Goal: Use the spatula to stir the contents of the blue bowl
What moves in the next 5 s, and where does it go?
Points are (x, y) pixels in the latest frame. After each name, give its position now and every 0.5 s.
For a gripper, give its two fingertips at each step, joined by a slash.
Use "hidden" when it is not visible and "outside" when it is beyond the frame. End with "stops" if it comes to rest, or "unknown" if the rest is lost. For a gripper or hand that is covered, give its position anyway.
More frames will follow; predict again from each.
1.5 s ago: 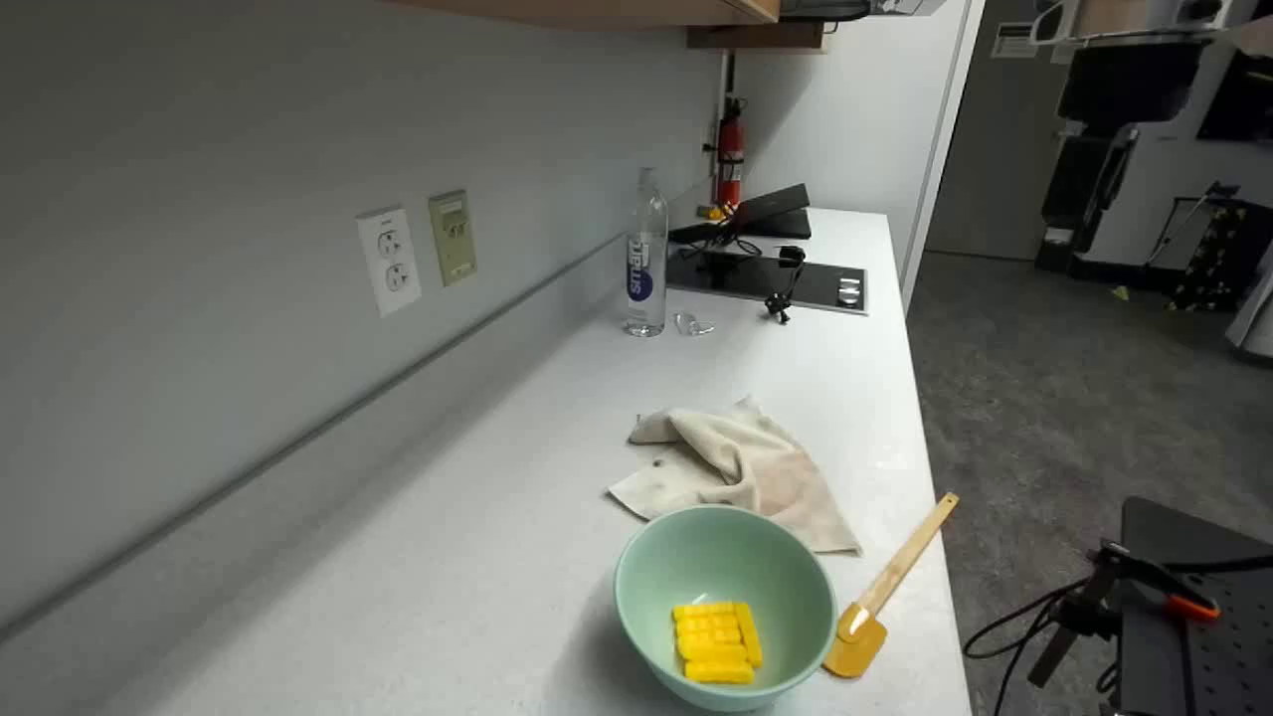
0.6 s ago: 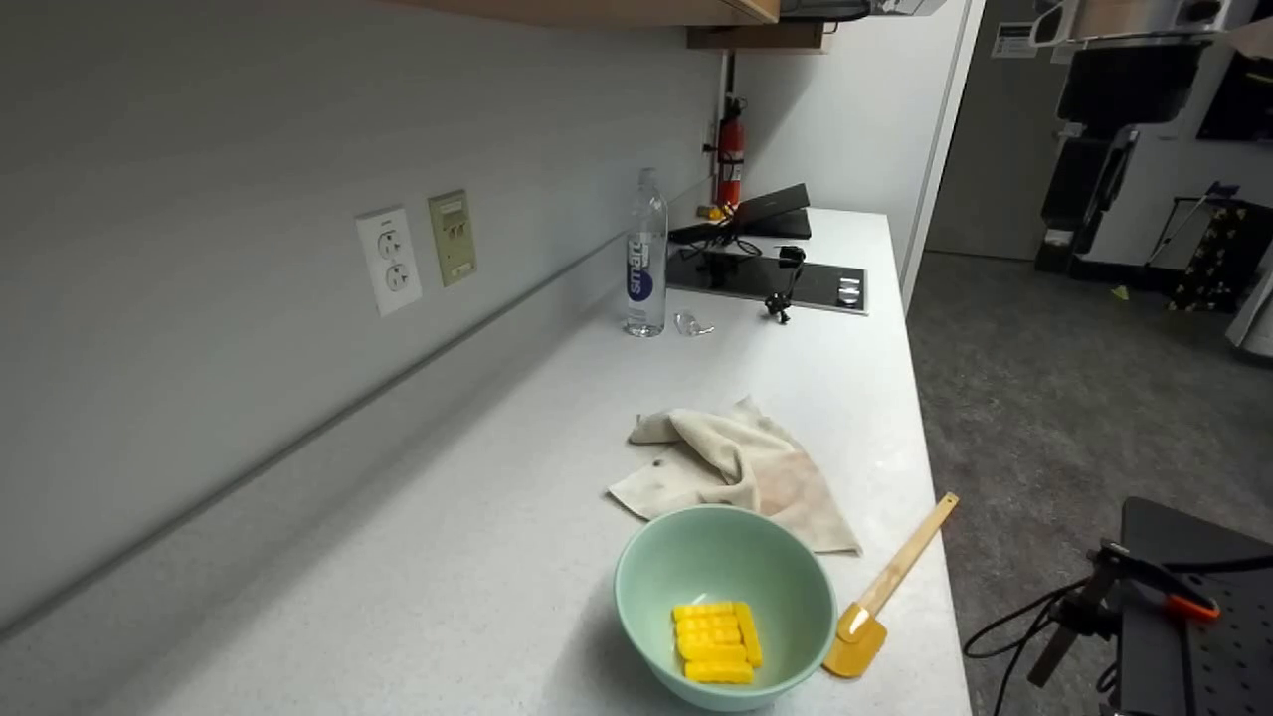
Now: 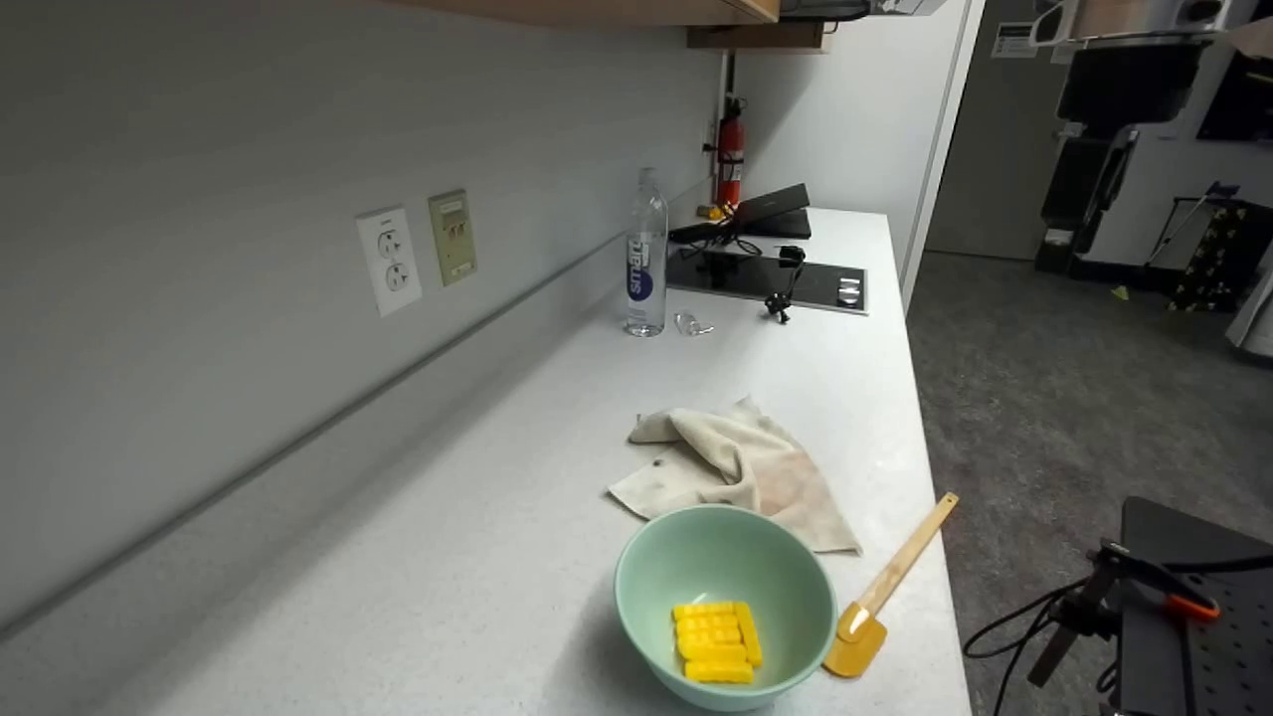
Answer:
gripper: (1076, 251)/(1052, 271) (1076, 251)/(1052, 271) (1071, 256)/(1050, 279) (1054, 285)/(1063, 312) (1034, 339)/(1090, 372) (1033, 341)/(1091, 374) (1013, 355)/(1085, 391) (1001, 386)/(1102, 425) (1001, 394)/(1103, 435) (995, 435)/(1095, 486) (956, 434)/(1044, 488)

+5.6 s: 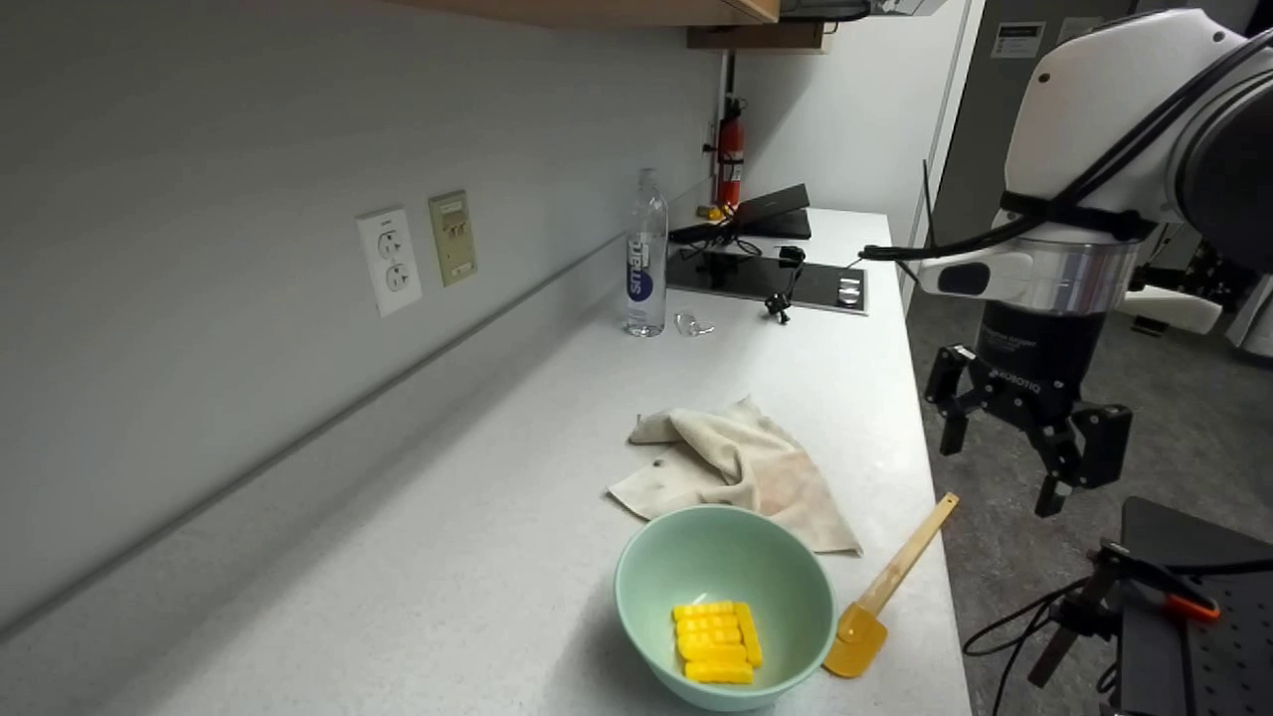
yellow spatula with wooden handle: (887, 591) (887, 591) (887, 591) (887, 591) (888, 577) (890, 559) (891, 541) (876, 492) (858, 437) (848, 425) (844, 440)
gripper: (954, 454)/(1043, 510) (935, 505)/(1026, 567) (898, 539)/(983, 607) (882, 562)/(954, 627) (882, 573)/(918, 609) (892, 582)/(906, 597) (895, 536)/(911, 548) (881, 470)/(898, 481) (856, 412)/(873, 421) (839, 392)/(855, 400) (841, 420)/(858, 430)

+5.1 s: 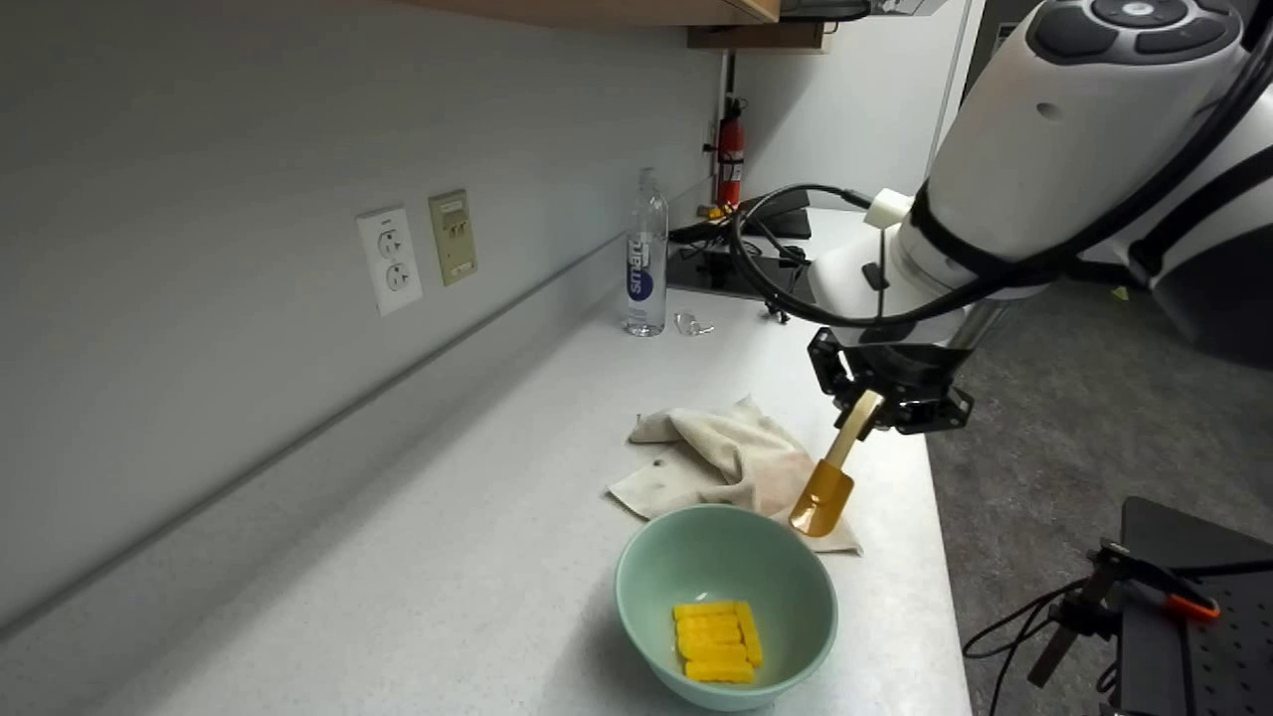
yellow spatula with wooden handle: (843, 442) (843, 442) (843, 442) (843, 441) (837, 429) (801, 402) (751, 400) (715, 460) (691, 504) (699, 508) (707, 506)
gripper: (842, 422)/(858, 431) (842, 424)/(859, 433) (842, 424)/(859, 433) (842, 424)/(859, 433) (837, 414)/(853, 424) (800, 374)/(816, 384) (749, 361)/(766, 371) (721, 394)/(739, 404) (673, 477)/(693, 486) (688, 462)/(707, 471) (712, 493)/(731, 500)

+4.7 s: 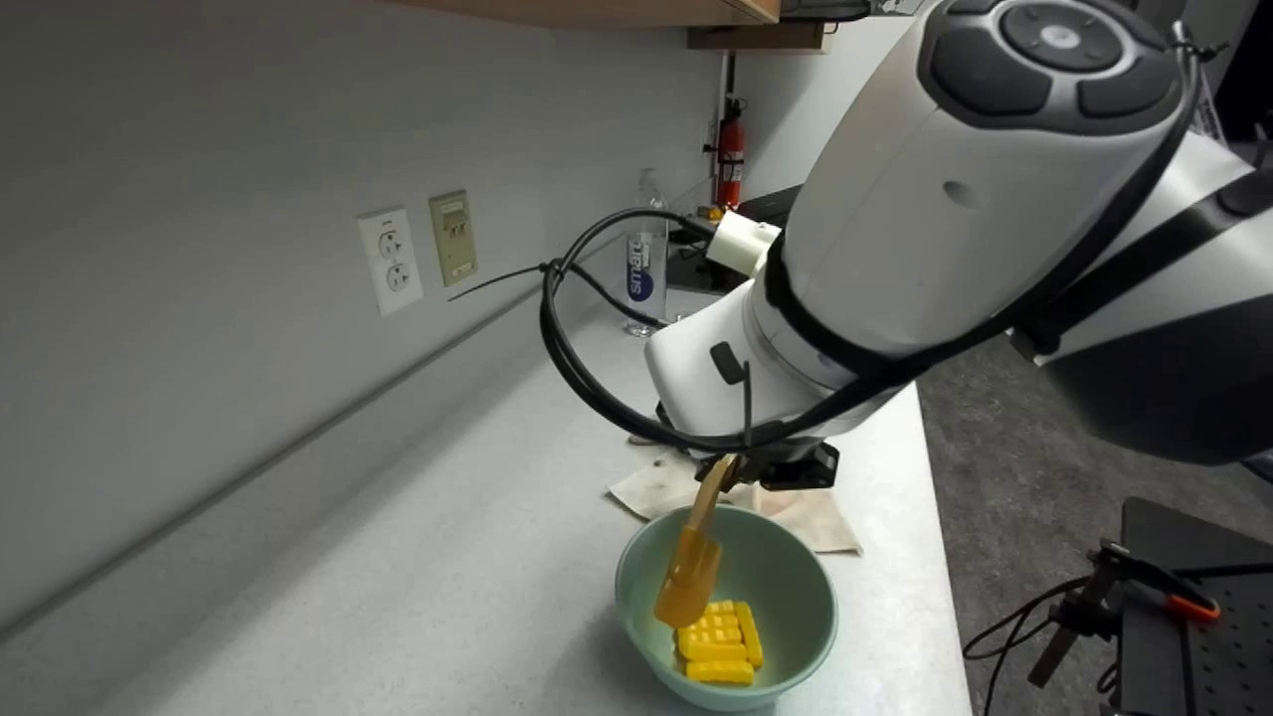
yellow spatula with wooden handle: (708, 507) (705, 504) (702, 501) (703, 504) (713, 518) (714, 521) (701, 491) (710, 497) (720, 495) (729, 490) (709, 447)
gripper: (701, 471)/(720, 479) (712, 505)/(731, 512) (701, 496)/(719, 504) (693, 467)/(710, 476) (700, 482)/(718, 490) (699, 513)/(717, 520) (694, 459)/(710, 468) (705, 475)/(722, 482) (711, 486)/(729, 493) (712, 488)/(730, 493) (692, 446)/(709, 452)

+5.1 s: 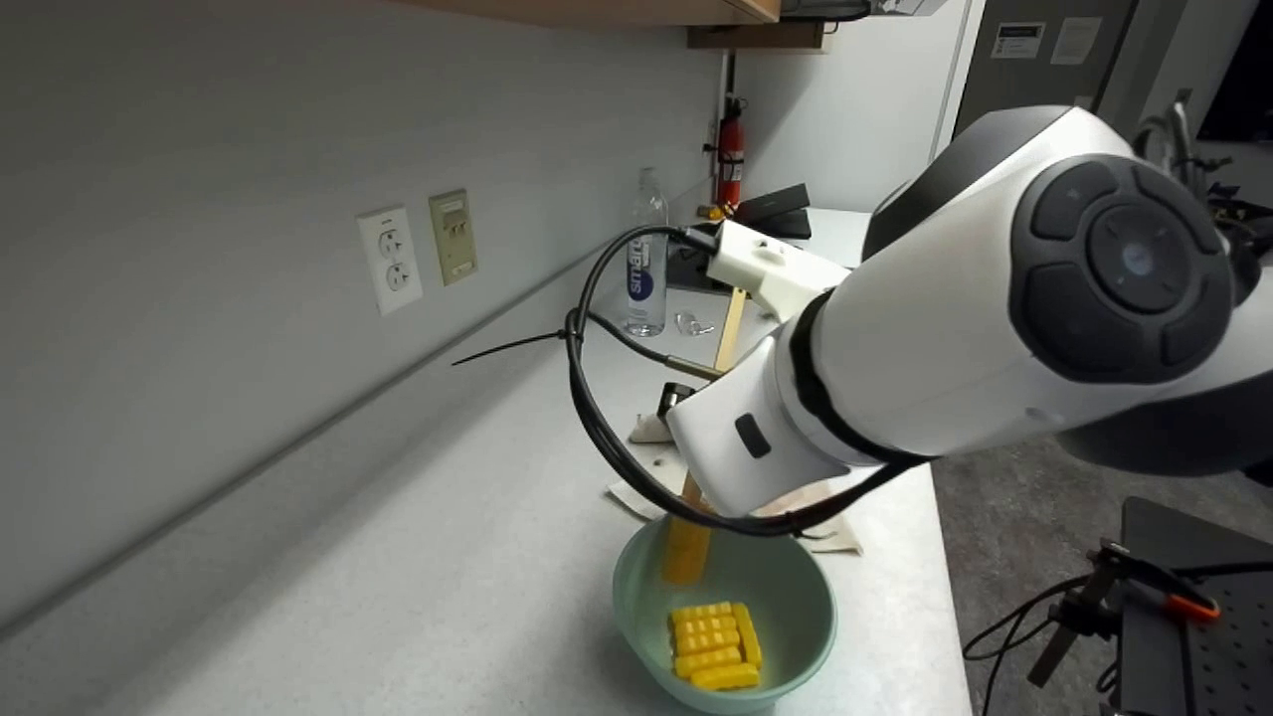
yellow spatula with wooden handle: (706, 442) (707, 452) (712, 577) (713, 537) (704, 477) (700, 508) (701, 588) (704, 499) (704, 461) (708, 494) (712, 539)
blue-green bowl: (724, 609) (723, 611) (708, 640) (710, 634) (710, 634) (709, 636) (698, 653) stops
yellow ridged toy food: (714, 644) (713, 646) (700, 674) (700, 668) (700, 668) (699, 670) (688, 691) (688, 682) stops
gripper: (691, 442)/(708, 447) (690, 446)/(707, 452) (697, 561)/(717, 569) (695, 527)/(713, 534) (689, 471)/(706, 479) (683, 505)/(701, 512) (685, 576)/(705, 583) (687, 491)/(706, 498) (688, 447)/(706, 454) (691, 495)/(710, 502) (698, 523)/(717, 531)

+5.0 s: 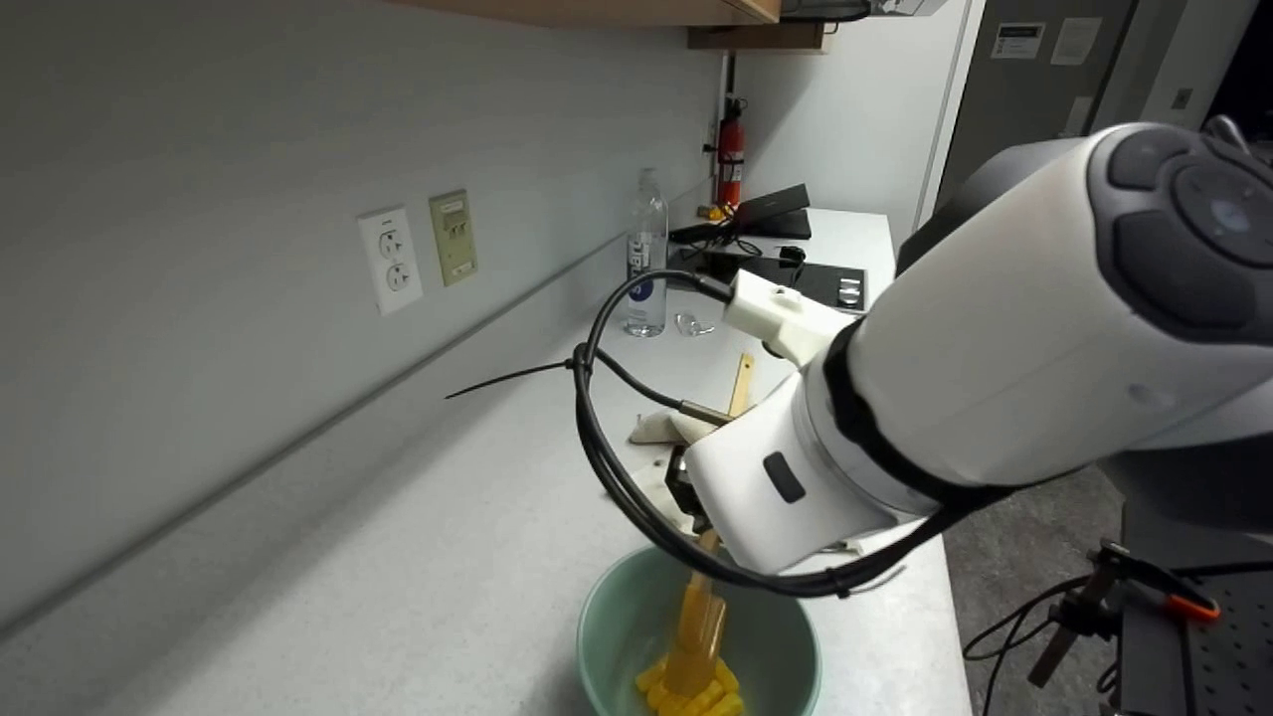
yellow spatula with wooden handle: (712, 539) (719, 509) (720, 476) (707, 497) (688, 549) (697, 544) (694, 502) (688, 493) (686, 535) (696, 561) (704, 485)
gripper: (698, 523)/(717, 531) (703, 489)/(722, 496) (702, 476)/(720, 484) (694, 485)/(711, 494) (675, 535)/(693, 544) (683, 551)/(701, 559) (679, 482)/(696, 490) (681, 454)/(698, 462) (675, 518)/(694, 526) (678, 557)/(697, 566) (692, 476)/(709, 486)

